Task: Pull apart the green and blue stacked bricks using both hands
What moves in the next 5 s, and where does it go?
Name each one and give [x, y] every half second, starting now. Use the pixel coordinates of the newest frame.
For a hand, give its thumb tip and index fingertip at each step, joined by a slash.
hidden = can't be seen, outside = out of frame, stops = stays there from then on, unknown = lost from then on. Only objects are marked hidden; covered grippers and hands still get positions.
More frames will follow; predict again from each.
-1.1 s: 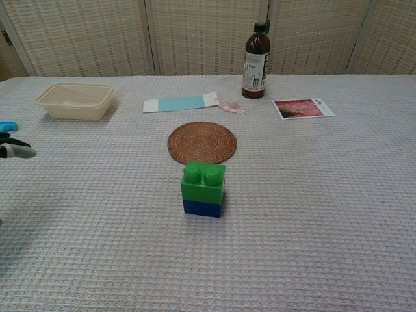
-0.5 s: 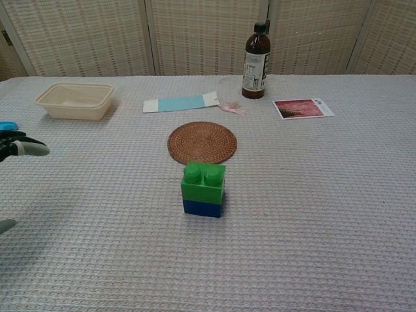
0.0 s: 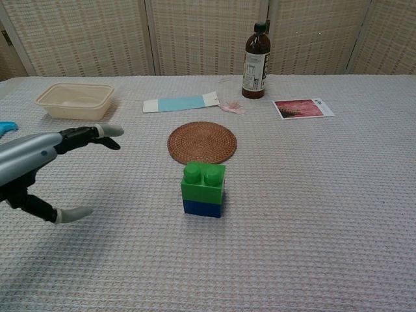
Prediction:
green toy brick: [203, 183] [203, 183] [203, 183] [203, 183] [202, 181] [199, 162] [197, 145] [189, 126] [183, 121] [186, 125] [190, 126]
blue toy brick: [204, 198] [204, 198] [204, 198] [204, 199] [203, 196] [203, 179] [204, 167] [199, 150] [194, 145] [197, 149] [202, 150]
left robot hand: [92, 210]/[124, 131] [151, 198]/[174, 125] [186, 201]/[206, 134] [196, 200]/[214, 148] [196, 197]/[210, 162] [195, 181]/[206, 143] [193, 168]/[203, 125] [185, 150]/[193, 105] [180, 144]/[187, 100] [183, 148]/[190, 104] [187, 150]/[192, 105]
right robot hand: outside outside outside outside outside outside outside [331, 173]/[302, 122] [259, 166]/[239, 123] [235, 164]/[218, 119] [219, 163]/[209, 122]

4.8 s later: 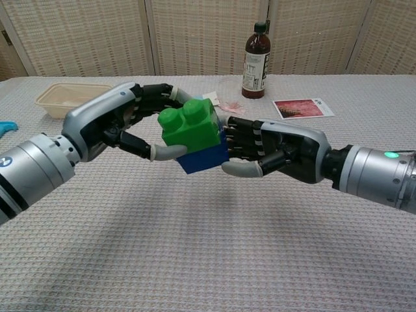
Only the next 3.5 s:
green toy brick: [190, 125] [189, 126] [187, 119] [177, 106] [135, 134] [105, 160] [101, 166] [112, 177]
blue toy brick: [202, 150] [203, 151] [202, 151] [217, 153] [268, 150] [305, 157] [307, 172] [289, 168]
left robot hand: [187, 150]/[194, 104] [187, 150]/[191, 105] [186, 143]/[190, 98] [176, 132]/[180, 86] [132, 155]/[142, 115] [101, 179]/[114, 142] [98, 185]/[109, 149] [98, 185]/[109, 124]
right robot hand: [222, 166]/[211, 121] [216, 161]/[208, 124] [215, 166]/[209, 129] [231, 171]/[222, 133] [282, 166]/[266, 129] [320, 171]/[297, 136] [324, 184]/[297, 153] [326, 174]/[291, 127]

